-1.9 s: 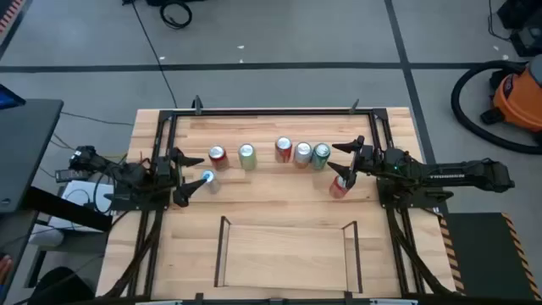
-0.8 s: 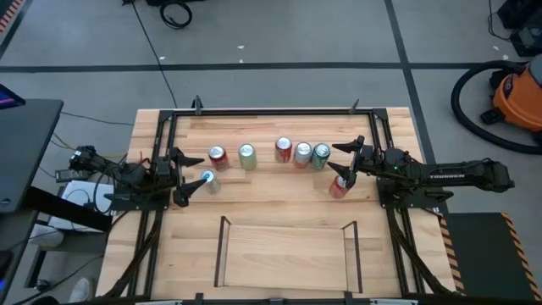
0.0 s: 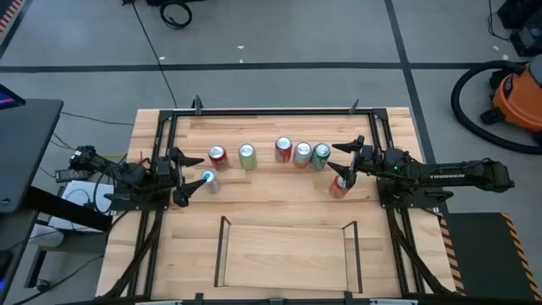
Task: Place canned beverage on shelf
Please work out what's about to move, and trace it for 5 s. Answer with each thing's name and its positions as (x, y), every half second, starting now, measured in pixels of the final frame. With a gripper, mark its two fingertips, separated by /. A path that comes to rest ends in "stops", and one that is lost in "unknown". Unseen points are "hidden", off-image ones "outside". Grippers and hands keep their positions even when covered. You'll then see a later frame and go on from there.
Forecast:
robot's left gripper: (204, 161)/(206, 180) (204, 161)/(206, 180) (206, 163)/(205, 176) (205, 163)/(204, 178) (211, 162)/(214, 179) (221, 156)/(228, 174) (233, 149)/(239, 167) (246, 147)/(248, 166) (246, 134)/(251, 154) (244, 142)/(249, 161) (247, 153)/(250, 172)
robot's right gripper: (327, 161)/(332, 145) (327, 161)/(332, 145) (328, 161)/(332, 144) (328, 159)/(333, 142) (331, 155)/(334, 140) (331, 160)/(331, 145) (317, 166)/(322, 149) (313, 175)/(318, 157) stops

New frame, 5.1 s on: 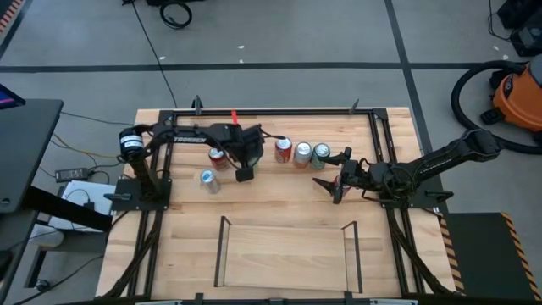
light green can: (247, 157) (252, 161) (258, 205) hidden hidden hidden hidden hidden hidden (250, 236) (250, 236)
robot's left gripper: (248, 155)/(250, 173) (251, 161)/(253, 176) (264, 208)/(256, 227) (254, 227)/(256, 247) (248, 229)/(251, 248) (249, 226)/(252, 248) (250, 224)/(254, 246) (249, 215)/(252, 239) (246, 214)/(250, 237) (242, 208)/(247, 231) (236, 201)/(242, 224)
robot's right gripper: (313, 178)/(318, 159) (313, 183)/(317, 163) (315, 197)/(315, 176) (316, 198)/(316, 177) stops

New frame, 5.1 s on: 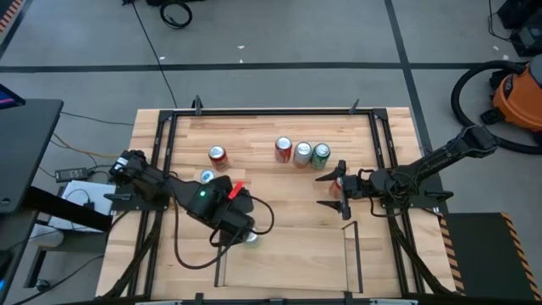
robot's left gripper: (234, 198)/(240, 221) (230, 185)/(237, 208) (232, 181)/(239, 204) (239, 181)/(245, 203) (243, 180)/(248, 202) (231, 170)/(239, 191) (226, 166)/(235, 186) (232, 164)/(241, 184) (234, 172)/(242, 191) (230, 171)/(239, 188) (221, 172)/(231, 188)

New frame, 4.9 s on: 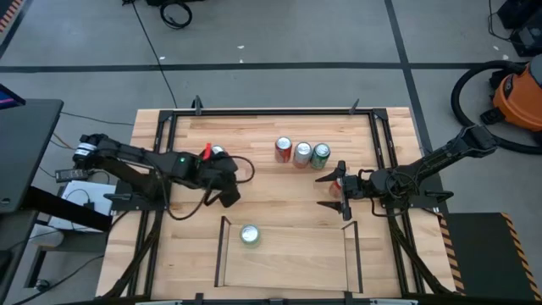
slim silver can with blue tab: hidden hidden hidden (210, 181) (210, 181) (212, 181) hidden hidden hidden (230, 186) (258, 194)
robot's left gripper: (227, 168)/(237, 185) (211, 176)/(223, 192) (204, 174)/(218, 189) (203, 167)/(218, 180) (205, 168)/(220, 182) (204, 168)/(220, 180) (200, 166)/(215, 180) (200, 171)/(214, 182) (204, 175)/(215, 184) (220, 176)/(228, 187) (260, 187)/(264, 202)

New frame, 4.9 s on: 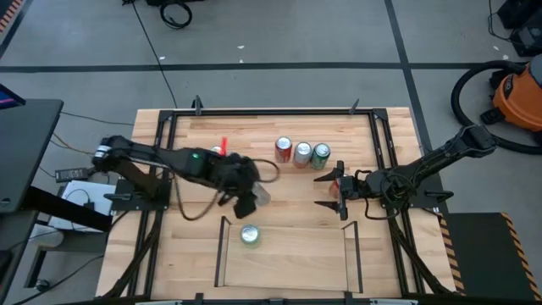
slim silver can with blue tab: (258, 194) hidden hidden hidden hidden hidden hidden hidden (270, 234) stops
robot's left gripper: (252, 182)/(257, 196) (277, 215)/(277, 231) (275, 226)/(274, 243) (268, 224)/(268, 240) (268, 223)/(269, 241) (273, 222)/(274, 243) (269, 202)/(270, 223) (247, 176)/(249, 193) (217, 150)/(225, 164) (214, 146)/(224, 162) (212, 141)/(222, 157)

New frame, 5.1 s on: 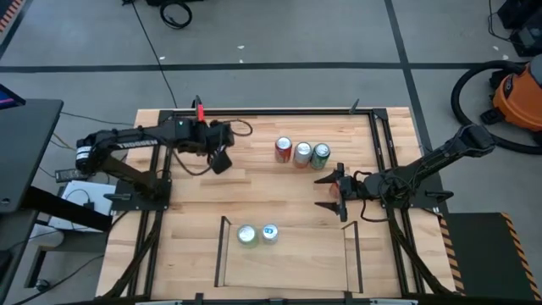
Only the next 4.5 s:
red can: hidden (218, 158) (218, 158) (218, 158) hidden hidden (238, 162) (267, 183) (279, 217) (290, 252)
robot's left gripper: (212, 139)/(223, 154) (216, 129)/(227, 143) (218, 136)/(227, 151) (215, 137)/(227, 154) (211, 147)/(223, 162) (214, 148)/(224, 161) (233, 149)/(240, 163) (273, 171)/(274, 190) (296, 196)/(293, 217) (301, 233)/(294, 257)

